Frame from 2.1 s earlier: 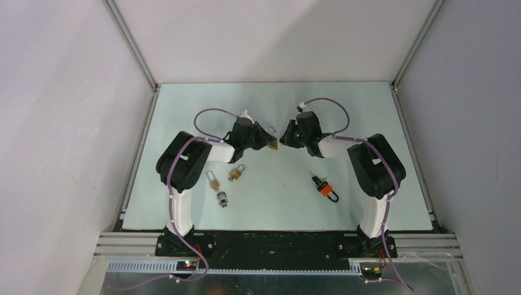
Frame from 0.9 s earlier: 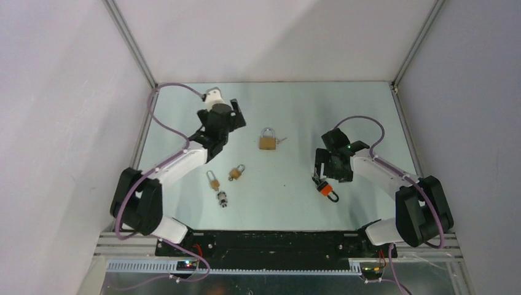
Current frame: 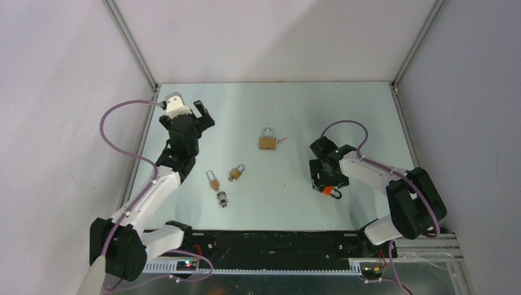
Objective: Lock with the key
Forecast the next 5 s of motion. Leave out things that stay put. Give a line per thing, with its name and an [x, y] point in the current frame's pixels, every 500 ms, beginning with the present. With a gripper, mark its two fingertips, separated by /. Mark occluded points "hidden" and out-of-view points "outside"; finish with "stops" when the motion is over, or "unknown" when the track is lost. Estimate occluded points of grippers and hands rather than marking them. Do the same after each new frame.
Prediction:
orange padlock: [330, 192] [325, 192] [317, 196] [315, 195] [311, 196] [296, 175] [283, 166] [279, 157] [276, 156] [274, 155] [271, 144]
black-headed keys: hidden hidden hidden hidden hidden [284, 163] [271, 159] [267, 153] [264, 154] [262, 156] [255, 148]
robot's left gripper: [182, 119]/[204, 109] [188, 119]/[210, 111] [196, 126]/[216, 120] [202, 136]/[221, 131] [204, 136]/[222, 132] [227, 140]/[243, 141] [253, 130]/[264, 134] [273, 147]/[280, 151] [274, 152]/[279, 154] [274, 154]/[276, 155] [267, 142]/[269, 142]
robot's right gripper: [318, 188]/[338, 186] [311, 189]/[328, 189] [305, 193]/[323, 194] [306, 187]/[321, 190] [305, 190]/[316, 192] [289, 173]/[298, 168] [274, 167]/[279, 156] [271, 159]/[275, 147] [268, 159]/[272, 147] [268, 159]/[273, 148] [277, 142]/[288, 134]

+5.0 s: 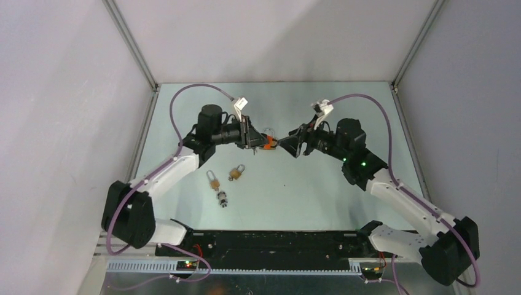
orange padlock: [270, 143] [262, 130] [264, 129] [270, 126] [271, 132] [271, 135] [271, 135] [272, 133] [272, 129] [273, 124] [273, 123]
black-headed keys: [255, 147] [248, 139] [249, 138] [254, 135] [254, 140] [253, 142] [252, 141] [252, 139] [254, 134] hidden hidden
robot's left gripper: [266, 140]/[269, 141] [258, 129]/[260, 131] [260, 127]/[262, 128] [266, 124]/[267, 124] [267, 130]/[268, 131] [267, 132]/[267, 134] [267, 132]/[268, 134] [270, 130]/[271, 132] [271, 125]/[273, 127] [273, 120]/[275, 122] [272, 118]/[275, 120]
robot's right gripper: [279, 141]/[289, 133] [293, 143]/[308, 140] [287, 139]/[297, 136] [278, 133]/[280, 131] [277, 137]/[280, 132] [278, 136]/[278, 136] [278, 137]/[278, 137] [274, 137]/[274, 137] [273, 133]/[273, 133] [274, 129]/[274, 129] [273, 124]/[273, 124]

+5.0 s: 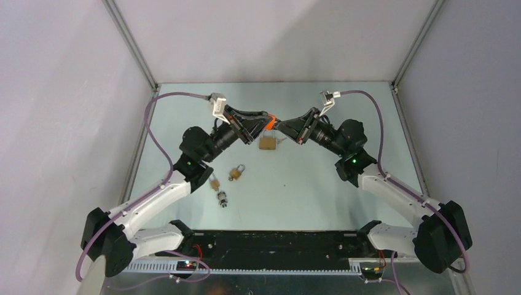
orange padlock: [273, 123] [278, 138] [277, 135] [277, 127] [280, 117] [278, 118] [278, 117] [281, 119] [285, 127] [283, 136] [282, 140]
black-headed keys: hidden [262, 147] [263, 144] [263, 137] [268, 131] [268, 134] [269, 134] [268, 134] [267, 138] [269, 148] [266, 154]
robot's left gripper: [272, 118]/[275, 120] [275, 135]/[277, 136] [275, 136]/[276, 136] [274, 121]/[275, 120] [278, 113]/[279, 112] [273, 115]/[273, 114] [274, 114]/[274, 112] [278, 120]/[278, 114] [263, 125]/[267, 133] [274, 145]/[277, 153] [274, 147]/[276, 152]
robot's right gripper: [273, 124]/[273, 124] [282, 137]/[284, 137] [287, 134]/[294, 132] [290, 122]/[298, 123] [290, 113]/[297, 115] [285, 112]/[287, 113] [284, 108]/[286, 110] [287, 110]/[287, 110] [292, 116]/[292, 116] [288, 124]/[288, 124] [285, 128]/[285, 128]

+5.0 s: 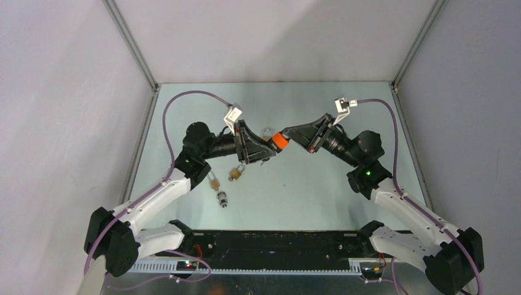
orange padlock: [282, 140] [282, 139] [288, 138] [303, 118] [307, 123] [326, 150] [324, 158] [323, 161] stops
black-headed keys: [266, 155] [268, 155] [266, 158] [263, 163] [271, 158] [308, 160] stops
robot's left gripper: [274, 147]/[275, 152] [274, 149]/[274, 149] [273, 150]/[273, 150] [269, 162]/[269, 162] [275, 147]/[275, 147] [316, 156]/[316, 156] [314, 155]/[314, 155] [297, 150]/[311, 148] [250, 135]/[268, 130] [200, 134]/[222, 127] [173, 147]/[196, 137]
robot's right gripper: [285, 128]/[285, 128] [287, 126]/[287, 126] [292, 131]/[292, 131] [309, 109]/[309, 109] [314, 114]/[314, 114] [332, 146]/[332, 146] [328, 155]/[328, 155] [326, 150]/[334, 161] [310, 145]/[325, 150] [251, 158]/[268, 158] [226, 164]/[244, 164]

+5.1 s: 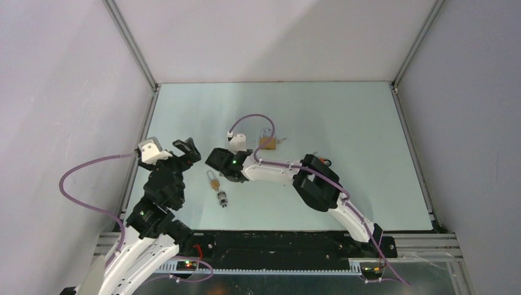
small brass padlock: hidden hidden [253, 171] [257, 172] [263, 171] [268, 170] [268, 170] [269, 170] [263, 160] [254, 156] [250, 155]
robot's left gripper: [168, 149]/[190, 138] [164, 151]/[186, 139] [167, 151]/[190, 139] [170, 150]/[193, 140] [204, 152]/[226, 150] [215, 152]/[235, 151] [210, 153]/[230, 150] [210, 154]/[230, 150] [228, 160]/[246, 160] [240, 155]/[255, 156] [244, 154]/[253, 155]
robot's right gripper: [229, 168]/[246, 168] [243, 174]/[252, 173] [247, 167]/[264, 166] [252, 166]/[260, 166] [263, 152]/[265, 153] [256, 152]/[271, 154] [264, 173]/[277, 168] [265, 169]/[271, 167] [261, 160]/[267, 161] [250, 151]/[254, 155] [249, 150]/[252, 155]

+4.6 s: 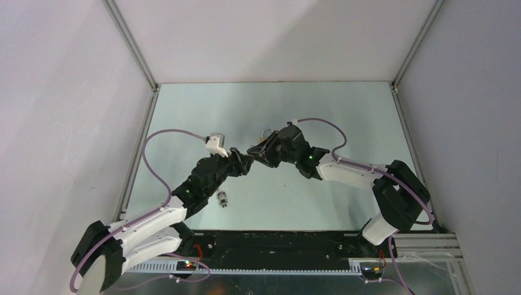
small brass padlock: [251, 156] [250, 155] [251, 152] [264, 171] [266, 176] stops
robot's left gripper: [241, 155]/[253, 155] [248, 154]/[252, 154] [251, 156]/[251, 157] [264, 174]/[265, 174] stops
robot's right gripper: [250, 152]/[254, 156] [248, 150]/[252, 155] [260, 143]/[269, 152] [263, 167]/[267, 162] [271, 177]/[273, 172] [273, 169]/[273, 169] [282, 177]/[283, 169] [279, 167]/[280, 164] [279, 166]/[279, 166] [279, 172]/[279, 167] [286, 181]/[287, 172]

